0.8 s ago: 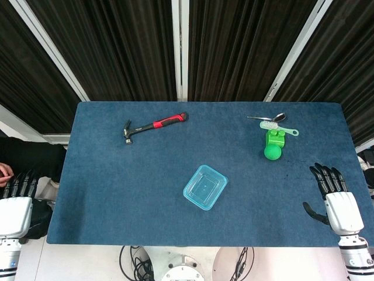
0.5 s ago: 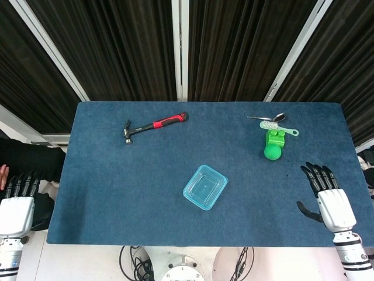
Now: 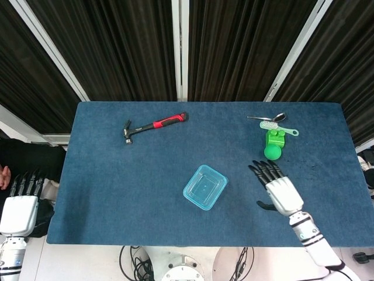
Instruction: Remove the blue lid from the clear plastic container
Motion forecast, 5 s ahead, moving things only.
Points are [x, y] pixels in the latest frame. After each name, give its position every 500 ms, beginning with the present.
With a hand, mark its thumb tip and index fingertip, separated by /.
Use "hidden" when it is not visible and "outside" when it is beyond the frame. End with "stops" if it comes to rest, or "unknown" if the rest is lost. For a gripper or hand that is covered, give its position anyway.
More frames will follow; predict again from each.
blue plastic lid: [205, 187] [199, 187] [190, 182] [188, 181] [176, 181] [170, 181] [169, 181] [169, 181] [170, 181] [171, 179] [174, 181]
clear plastic container: [205, 188] [199, 187] [190, 182] [188, 181] [176, 181] [170, 181] [169, 181] [169, 181] [170, 181] [171, 180] [174, 182]
left robot hand: [50, 218]/[43, 172] [50, 218]/[43, 172] [53, 212]/[46, 170] [58, 208]/[49, 168] [63, 205]/[55, 166] [94, 201]/[104, 163] [136, 199]/[157, 165] [153, 198]/[173, 164] [161, 197]/[178, 162] [159, 195]/[175, 161] [163, 197]/[178, 164]
right robot hand: [257, 202]/[248, 166] [209, 200]/[190, 169] [191, 201]/[170, 172] [218, 184]/[204, 151] [199, 184]/[183, 151] [210, 180]/[196, 146] [249, 181]/[243, 144] [254, 187]/[248, 150] [249, 194]/[241, 158] [235, 198]/[223, 164] [202, 201]/[188, 172]

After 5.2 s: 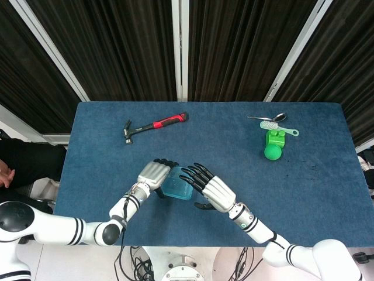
blue plastic lid: [174, 181] [175, 183] [175, 183] [175, 183] [175, 182] [175, 182] [176, 184] [175, 182] [175, 180] [179, 173] [211, 153]
left robot hand: [164, 197]/[179, 164] [167, 199]/[181, 166] [167, 199]/[181, 166] [166, 199]/[180, 166] [165, 199]/[179, 165] [163, 198]/[179, 163] [164, 203]/[182, 167] [162, 201]/[178, 166] [158, 200]/[176, 162] [147, 192]/[160, 153] [116, 180]/[116, 141]
right robot hand: [195, 204]/[179, 176] [187, 206]/[170, 182] [186, 204]/[169, 178] [186, 203]/[170, 177] [187, 200]/[172, 179] [188, 198]/[181, 185] [192, 197]/[182, 184] [189, 196]/[181, 186] [190, 195]/[182, 186] [196, 190]/[190, 180] [225, 173]/[218, 155]

